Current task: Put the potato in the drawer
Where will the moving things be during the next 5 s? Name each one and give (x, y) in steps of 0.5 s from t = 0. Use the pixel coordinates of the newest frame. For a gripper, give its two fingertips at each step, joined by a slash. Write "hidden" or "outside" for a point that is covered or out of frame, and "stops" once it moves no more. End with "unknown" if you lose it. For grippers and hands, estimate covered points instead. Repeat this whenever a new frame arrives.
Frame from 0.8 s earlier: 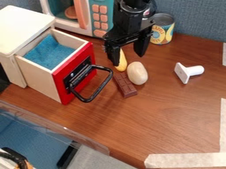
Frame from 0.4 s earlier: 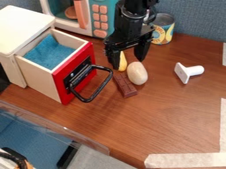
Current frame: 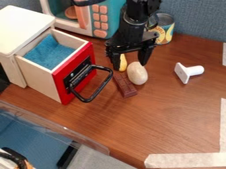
beige potato: (137, 73) (137, 73) (137, 73) (138, 73) (139, 73) (142, 71) (139, 63) (127, 47) (110, 35) (87, 30) (68, 30)
black robot gripper: (117, 70)/(143, 65) (120, 73)/(147, 72) (123, 76)/(150, 76) (126, 77)/(151, 76) (127, 78)/(153, 78) (130, 77)/(155, 75) (126, 70)/(152, 67) (113, 57)/(141, 52) (97, 47)/(124, 40) (75, 42)/(101, 34) (56, 43)/(81, 34)

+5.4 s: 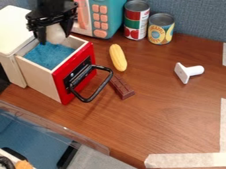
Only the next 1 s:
beige potato: (55, 33) (51, 47) (48, 60)
black robot gripper: (43, 44)/(67, 37) (37, 45)/(62, 39) (36, 44)/(63, 38)

